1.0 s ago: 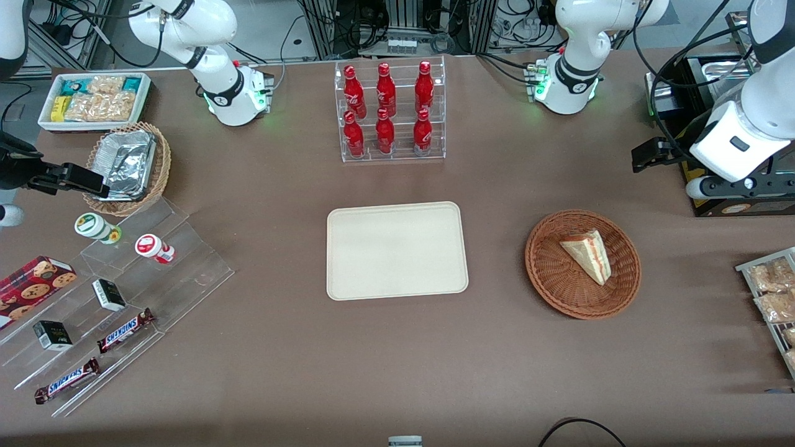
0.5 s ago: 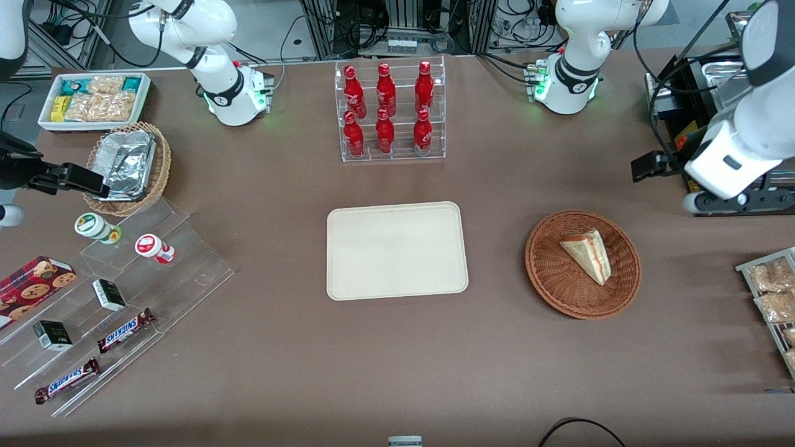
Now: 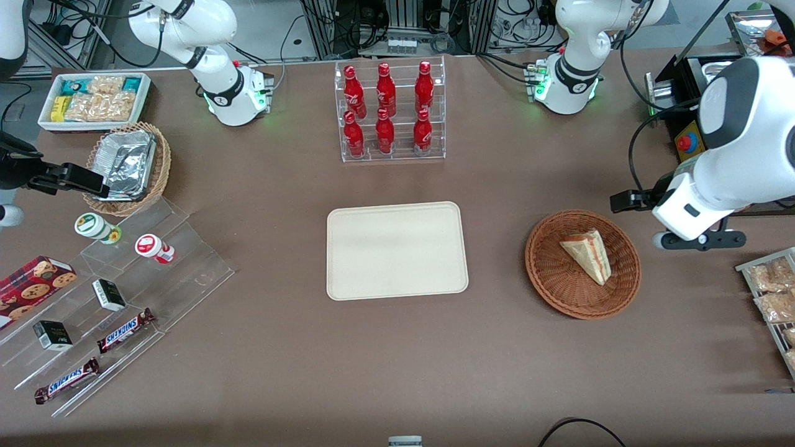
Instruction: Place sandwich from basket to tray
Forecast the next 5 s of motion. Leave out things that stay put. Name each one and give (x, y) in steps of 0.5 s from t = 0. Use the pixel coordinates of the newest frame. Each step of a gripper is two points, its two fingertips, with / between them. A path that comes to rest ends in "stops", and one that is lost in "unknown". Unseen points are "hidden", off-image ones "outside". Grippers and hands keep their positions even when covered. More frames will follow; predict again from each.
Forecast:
triangular sandwich: (589, 255) (589, 255) (589, 255) (589, 255) (589, 255) (589, 255) (589, 255) (588, 253) (585, 251) (536, 252) (483, 251)
gripper: (617, 208)/(662, 206) (599, 224)/(640, 222) (592, 232)/(629, 228) (590, 241)/(621, 226) (590, 253)/(613, 231) (582, 254)/(604, 232) (578, 255)/(599, 234) (582, 249)/(590, 241) (585, 240)/(589, 237) (538, 239)/(543, 237) (482, 234)/(488, 233)

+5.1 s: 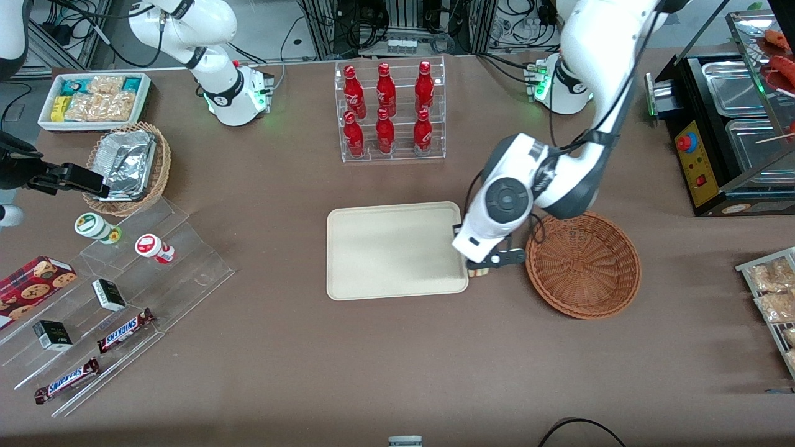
triangular sandwich: (475, 251) (426, 249) (401, 248) stops
gripper: (474, 233)/(480, 232) (425, 231)/(430, 230) (395, 234)/(401, 233) (395, 237)/(400, 236) (389, 240)/(405, 235) (377, 238)/(411, 229) (395, 226)/(433, 220) (478, 237)/(520, 235) (579, 223)/(623, 228) (624, 192)/(672, 197) (644, 170)/(694, 172)

